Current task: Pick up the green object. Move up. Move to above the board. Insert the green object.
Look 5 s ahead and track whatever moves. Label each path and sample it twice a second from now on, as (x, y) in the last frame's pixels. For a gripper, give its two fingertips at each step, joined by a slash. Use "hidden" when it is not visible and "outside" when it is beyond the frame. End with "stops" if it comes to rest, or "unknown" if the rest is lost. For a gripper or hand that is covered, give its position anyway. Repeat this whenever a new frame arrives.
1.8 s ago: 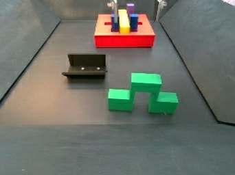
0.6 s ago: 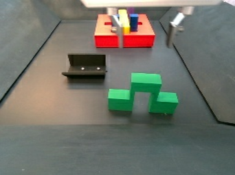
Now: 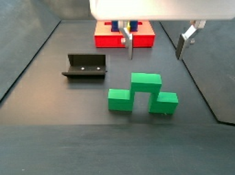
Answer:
green arch-shaped block: (143, 95) (143, 95) (143, 95) (143, 95) (143, 95) (143, 95) (143, 95) (143, 95) (145, 95) (143, 92) (142, 89)
gripper: (130, 55)/(175, 56) (119, 64)/(161, 65) (122, 70)/(163, 71) (123, 72)/(162, 73) (123, 77)/(162, 78) (128, 79)/(166, 80) (127, 86)/(164, 88) (126, 87)/(163, 89) (136, 87)/(153, 88) (135, 85)/(151, 86) (134, 83)/(150, 83)

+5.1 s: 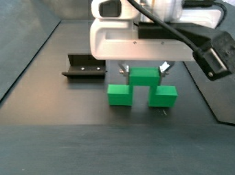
green arch-shaped block: (142, 89) (141, 80) (148, 47) (156, 5) hidden hidden hidden hidden (119, 0) (120, 2) (122, 3)
gripper: (133, 82)/(149, 82) (132, 71)/(149, 72) (140, 22)/(163, 23) outside outside outside outside outside outside outside outside

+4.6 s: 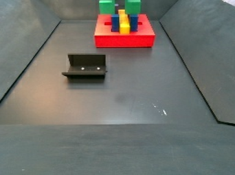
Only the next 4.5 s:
green arch-shaped block: (120, 3) (123, 3) (125, 4) (125, 6) (125, 8) (124, 10) (123, 13) (123, 14) (124, 15) (124, 17)
gripper: outside outside outside outside outside (119, 2)/(129, 2) (118, 5)/(127, 6) (118, 6)/(127, 6) (120, 7)/(128, 8) (119, 13)/(128, 13)

